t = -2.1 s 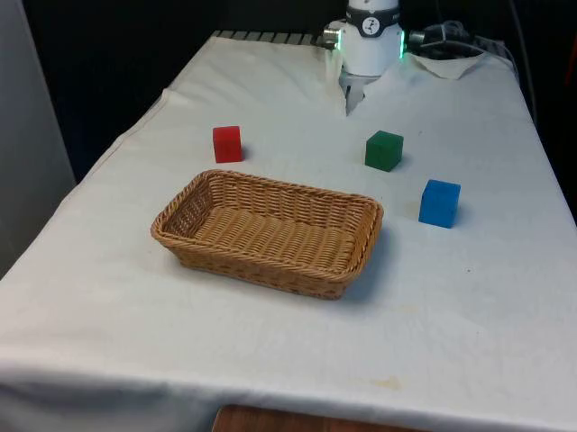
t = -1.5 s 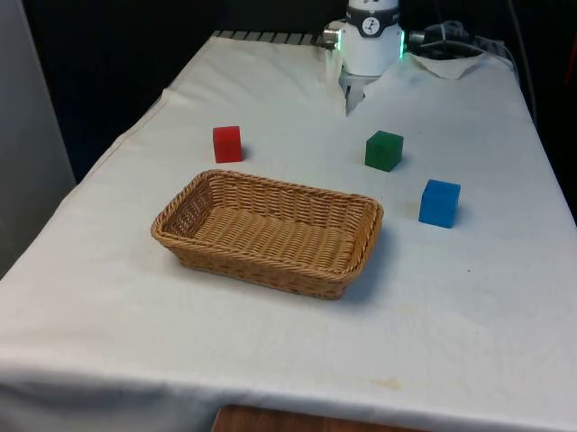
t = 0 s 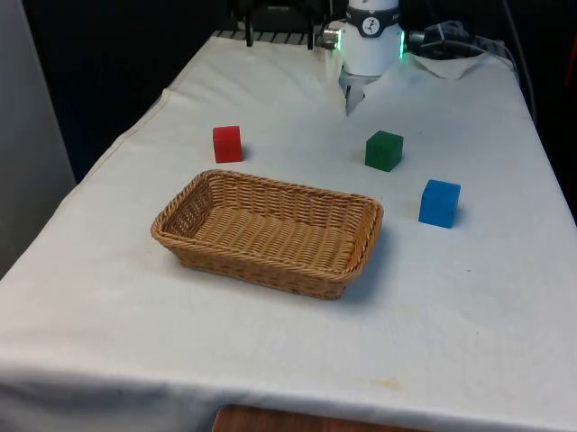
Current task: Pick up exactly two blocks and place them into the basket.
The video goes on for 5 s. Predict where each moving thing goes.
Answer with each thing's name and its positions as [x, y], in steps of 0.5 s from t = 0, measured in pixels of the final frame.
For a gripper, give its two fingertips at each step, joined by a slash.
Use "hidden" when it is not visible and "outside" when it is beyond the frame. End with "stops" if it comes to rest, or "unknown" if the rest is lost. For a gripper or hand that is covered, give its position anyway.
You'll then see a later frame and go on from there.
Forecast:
black two-finger gripper: [250, 46]/[310, 50] [242, 72]/[298, 74] [230, 86]/[285, 87] [222, 90]/[275, 91] [220, 96]/[273, 95] [218, 102]/[271, 100] [220, 105]/[272, 104] [219, 107]/[271, 107] [216, 110]/[268, 110] [210, 113]/[263, 113] [205, 115]/[257, 115]

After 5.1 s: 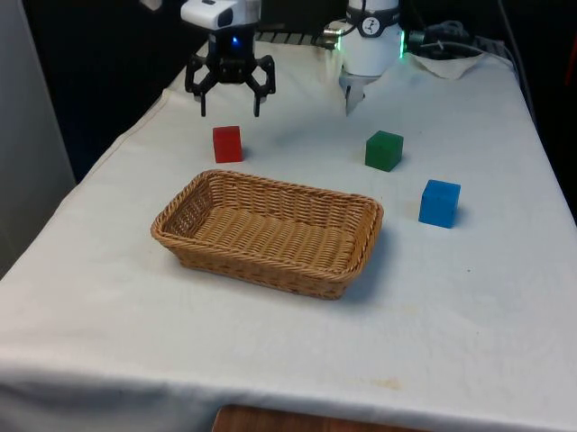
red cube: [227, 144] [227, 144] [227, 144] [227, 144] [228, 144] [231, 143] [235, 142] [231, 135] [225, 125] [226, 118] [233, 113]
black two-finger gripper: [204, 116]/[256, 116] [206, 122]/[259, 120] [209, 127]/[261, 124] [208, 133]/[259, 129] [207, 140]/[257, 136] [213, 146]/[255, 142] [219, 152]/[253, 149] [216, 148]/[248, 144] [209, 139]/[243, 135] [209, 131]/[245, 127] [216, 127]/[253, 122]

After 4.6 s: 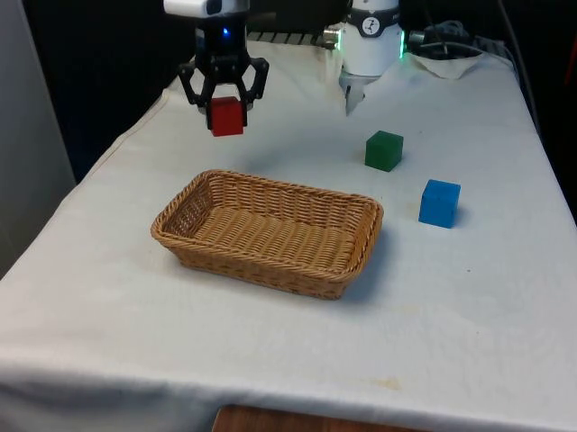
red cube: [226, 116] [234, 112] [246, 133] [252, 160] [252, 186] [245, 205] [242, 212] stops
black two-finger gripper: [209, 130]/[245, 126] [217, 126]/[255, 121] [228, 148]/[268, 143] [233, 175]/[273, 170] [232, 200]/[273, 195] [222, 202]/[278, 197] [228, 186]/[292, 180] [245, 161]/[309, 153] [261, 140]/[326, 131] [271, 133]/[334, 124] [273, 133]/[336, 124]

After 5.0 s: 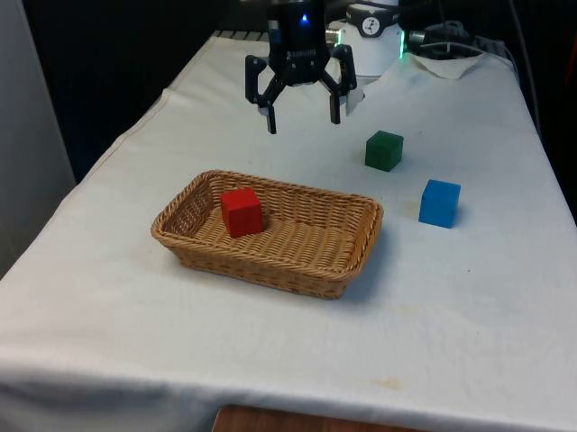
black two-finger gripper: [273, 133]/[336, 124] [266, 132]/[328, 125] [258, 132]/[320, 126] [255, 130]/[315, 127] [255, 126]/[316, 124] [259, 124]/[322, 123] [260, 125]/[323, 125] [261, 126]/[325, 128] [264, 122]/[327, 124] [274, 111]/[338, 110] [286, 108]/[350, 106]

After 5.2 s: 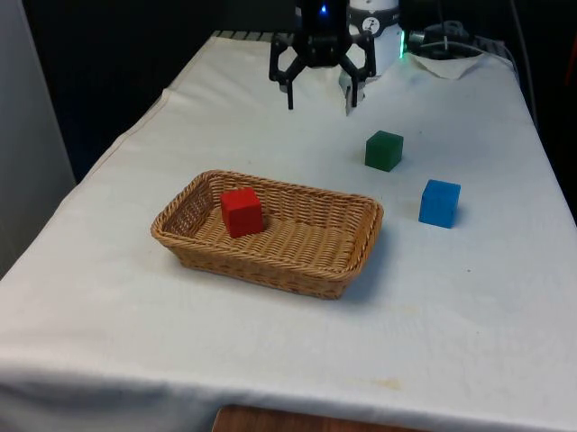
black two-finger gripper: [290, 109]/[354, 107] [304, 119]/[366, 115] [320, 122]/[380, 119] [332, 116]/[392, 110] [336, 116]/[393, 109] [336, 117]/[392, 110] [336, 118]/[390, 111] [343, 116]/[396, 108] [351, 113]/[404, 106] [355, 114]/[408, 108] [358, 115]/[411, 111]

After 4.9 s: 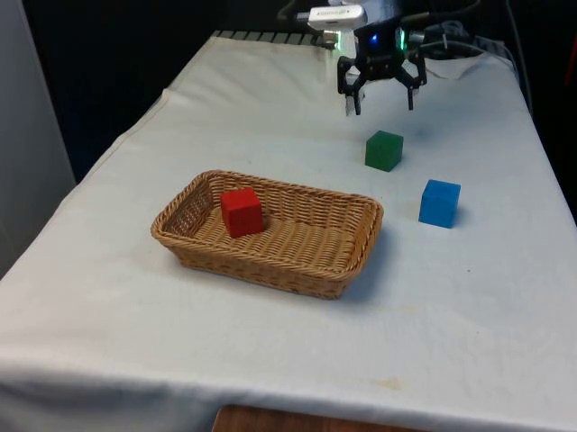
green cube: [384, 150] [384, 150] [384, 150] [384, 150] [384, 150] [384, 150] [384, 151] [383, 151] [385, 142] [389, 135] [392, 127]
black two-finger gripper: [358, 114]/[411, 110] [360, 117]/[412, 116] [361, 119]/[414, 121] [363, 125]/[415, 130] [366, 133]/[417, 141] [367, 138]/[415, 148] [369, 142]/[408, 152] [370, 146]/[401, 155] [372, 138]/[401, 147] [375, 131]/[404, 139] [378, 123]/[408, 130]

